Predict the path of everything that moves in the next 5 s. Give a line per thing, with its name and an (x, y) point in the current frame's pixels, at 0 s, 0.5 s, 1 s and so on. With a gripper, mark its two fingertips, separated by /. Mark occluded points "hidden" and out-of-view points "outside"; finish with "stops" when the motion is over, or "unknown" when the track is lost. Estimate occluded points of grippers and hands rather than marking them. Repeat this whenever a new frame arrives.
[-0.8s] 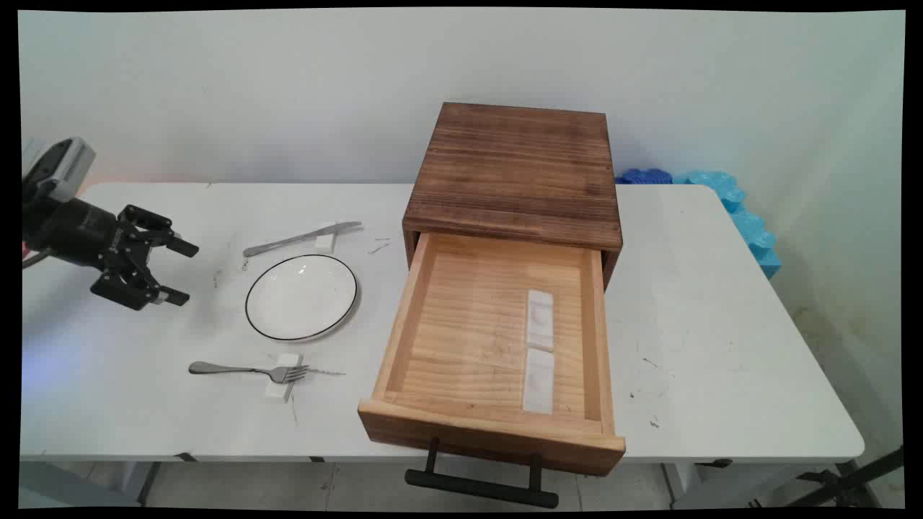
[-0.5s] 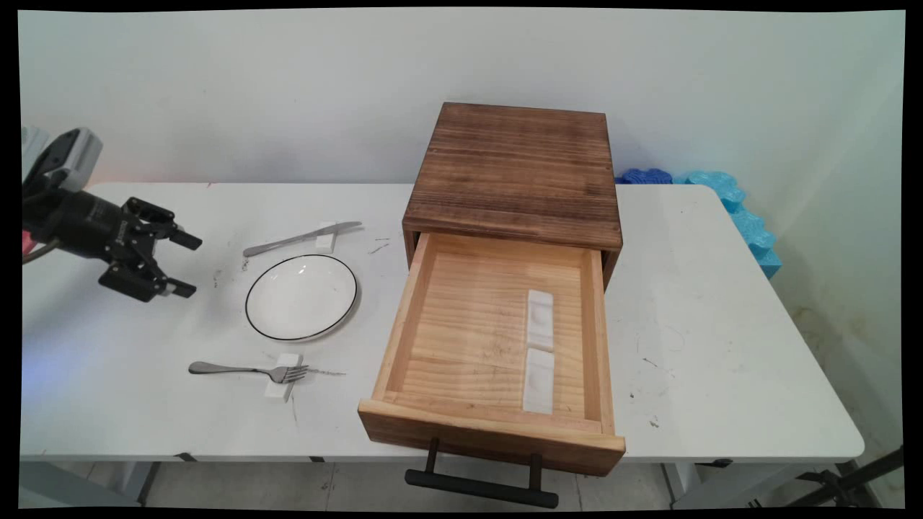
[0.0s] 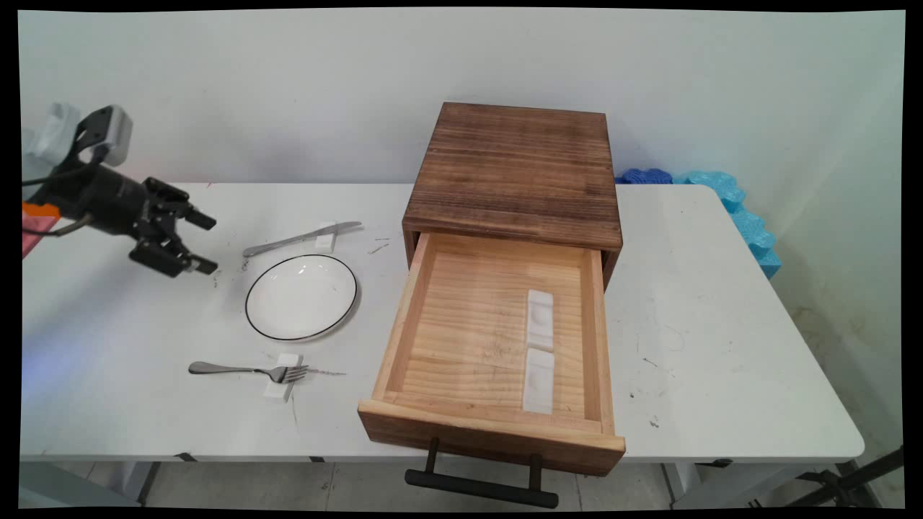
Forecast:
black robot gripper: (215, 268)/(213, 223) (241, 251)/(236, 211) (267, 240)/(260, 203) (285, 240)/(279, 204) (295, 245)/(289, 209) (299, 248)/(294, 215) (302, 247)/(299, 223) (304, 245)/(303, 231) (303, 242)/(302, 234) (298, 238)/(297, 231) (293, 234)/(292, 227)

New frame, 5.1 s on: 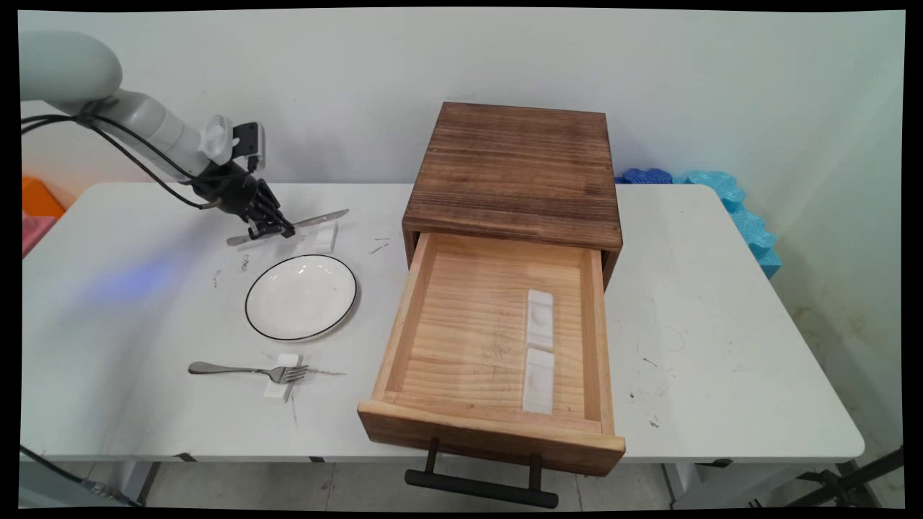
silver table knife: (290, 226) (287, 217) (291, 206) (324, 197) (369, 198) (431, 217) (483, 242) (507, 266) (514, 283) (516, 296) (515, 302)
black robot gripper: (293, 234)/(291, 226) (290, 226)/(289, 218) (294, 215)/(294, 208) (327, 207)/(327, 199) (372, 208)/(373, 199) (434, 225)/(436, 216) (486, 252)/(488, 243) (506, 275)/(508, 266) (511, 292)/(512, 283) (512, 303)/(513, 295) (512, 311)/(513, 302)

